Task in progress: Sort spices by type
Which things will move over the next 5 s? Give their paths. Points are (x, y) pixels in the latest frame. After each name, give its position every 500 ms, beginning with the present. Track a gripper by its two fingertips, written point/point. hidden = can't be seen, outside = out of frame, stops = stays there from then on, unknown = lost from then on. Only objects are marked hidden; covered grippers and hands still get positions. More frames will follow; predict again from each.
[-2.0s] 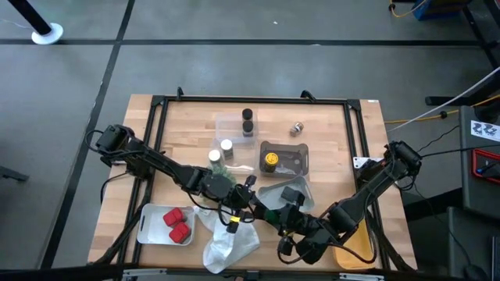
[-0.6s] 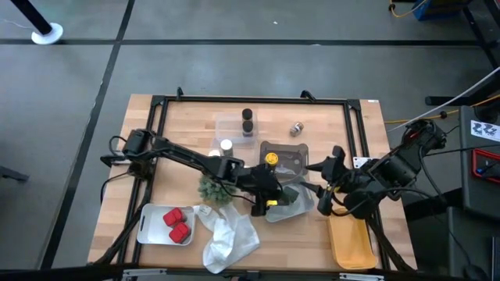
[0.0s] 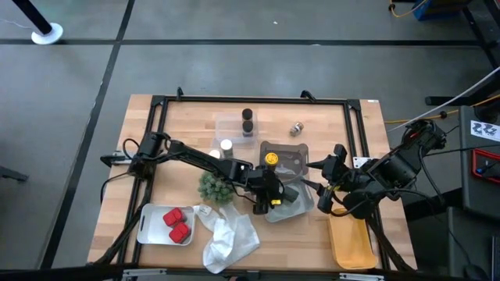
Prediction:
yellow-capped spice bottle: (270, 162) (270, 162) (270, 162) (270, 162) (270, 162) (270, 162) (270, 162) (271, 161) (272, 155) (274, 149) (274, 147)
robot's left gripper: (274, 191)/(274, 198) (275, 190)/(275, 199) (276, 183)/(275, 192) (268, 168)/(265, 178) (259, 144)/(258, 153) (256, 131)/(256, 140) (253, 132)/(253, 141) stops
robot's right gripper: (301, 180)/(306, 166) (302, 181)/(306, 167) (304, 175)/(309, 162) (305, 144)/(311, 131) (307, 125)/(308, 113) (302, 123)/(301, 112) (297, 127)/(295, 117) (298, 133)/(295, 124) (297, 133)/(295, 126) (297, 133)/(295, 125) (297, 128)/(296, 119)

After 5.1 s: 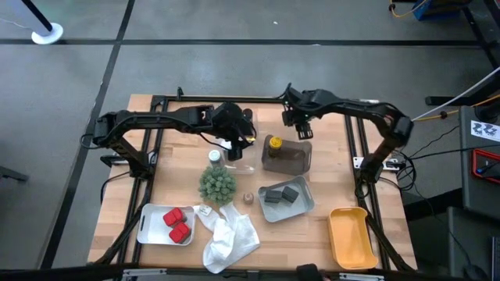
silver-lidded glass shaker: hidden hidden (277, 164) (272, 171) (269, 172) (260, 168) (258, 167) (258, 166) stops
robot's left gripper: (252, 136)/(252, 144) (264, 139)/(264, 148) (271, 154)/(270, 163) (270, 172)/(268, 182) (250, 163)/(249, 173) (257, 160)/(256, 171) (257, 160)/(256, 171) (258, 156)/(256, 171) (260, 156)/(257, 173) (263, 153)/(261, 171) (264, 154)/(261, 172)
robot's right gripper: (297, 126)/(296, 117) (290, 141)/(289, 131) (284, 173)/(283, 162) (276, 181)/(276, 169) (267, 179)/(268, 166) (258, 175)/(258, 161) (258, 174)/(258, 160) (258, 174)/(258, 160) (257, 173)/(257, 159) (256, 170)/(256, 156) (256, 169)/(256, 154)

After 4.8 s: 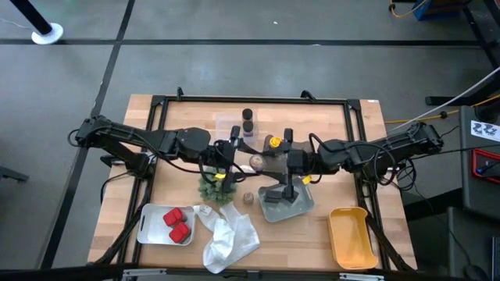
silver-lidded glass shaker: (257, 162) (257, 162) (257, 162) (257, 160) (255, 164) (254, 173) (257, 180) (261, 183) stops
robot's left gripper: (263, 155)/(260, 173) (264, 155)/(261, 171) (263, 157)/(261, 169) (262, 157)/(261, 170) (257, 162)/(256, 174) (258, 169)/(257, 180) (263, 176)/(262, 186) stops
robot's right gripper: (256, 170)/(256, 155) (256, 169)/(256, 154) (256, 170)/(256, 154) (255, 165)/(258, 146) (261, 170)/(262, 151) (264, 178)/(263, 159) (265, 185)/(263, 168) (264, 191)/(260, 175) (261, 190)/(259, 178) (262, 191)/(259, 180) (265, 190)/(264, 179)

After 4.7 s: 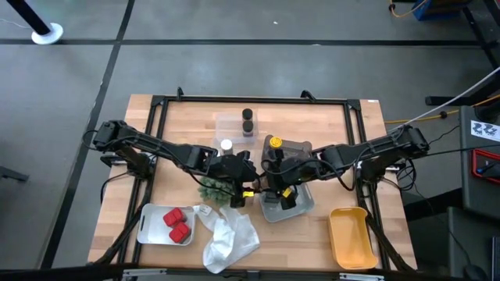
silver-lidded glass shaker: (261, 184) (263, 188) (265, 192) hidden (343, 226) hidden hidden hidden hidden hidden hidden
robot's left gripper: (261, 178)/(260, 189) (262, 178)/(261, 189) (259, 175)/(258, 190) (256, 175)/(255, 190) (256, 175)/(256, 190) (256, 175)/(256, 189) (256, 175)/(256, 189) (256, 175)/(256, 189) (256, 175)/(256, 189) (256, 175)/(256, 189) (254, 183)/(254, 197)
robot's right gripper: (263, 191)/(261, 180) (266, 190)/(265, 179) (274, 192)/(273, 181) (307, 215)/(308, 204) (336, 232)/(341, 222) (341, 225)/(347, 217) (340, 224)/(345, 216) (341, 227)/(347, 218) (342, 227)/(348, 218) (341, 228)/(348, 217) (348, 233)/(357, 220)

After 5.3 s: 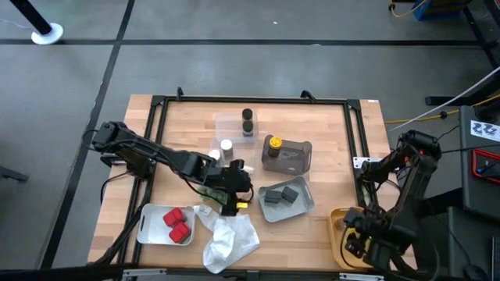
robot's left gripper: (253, 186)/(252, 201) (237, 176)/(235, 192) (210, 167)/(208, 182) (200, 161)/(199, 175) (201, 162)/(201, 175) (201, 162)/(201, 175) (201, 162)/(201, 175) (201, 162)/(201, 176) (201, 161)/(201, 175) (199, 154)/(200, 168) (197, 147)/(199, 160)
robot's right gripper: (349, 236)/(358, 222) (311, 233)/(318, 218) (259, 222)/(259, 202) (244, 208)/(243, 191) (244, 206)/(243, 190) (248, 204)/(247, 187) (249, 204)/(248, 190) (248, 201)/(247, 192) (246, 203)/(246, 193) (260, 211)/(261, 200) (286, 237)/(288, 225)

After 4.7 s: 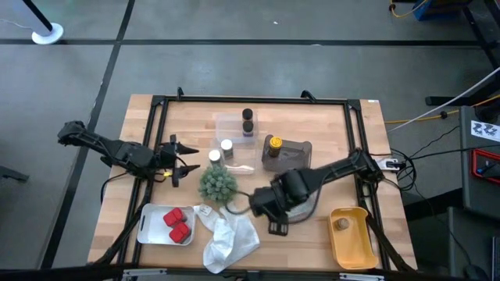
robot's left gripper: (199, 152)/(201, 165) (193, 141)/(196, 153) stops
robot's right gripper: (274, 217)/(276, 206) (295, 249)/(297, 238) (321, 276)/(327, 266) (340, 275)/(348, 267) (343, 272)/(349, 263) (341, 264)/(346, 254) (345, 242)/(351, 234) (341, 246)/(347, 238) (342, 247)/(348, 238) (348, 252)/(355, 239) (348, 253)/(354, 238)

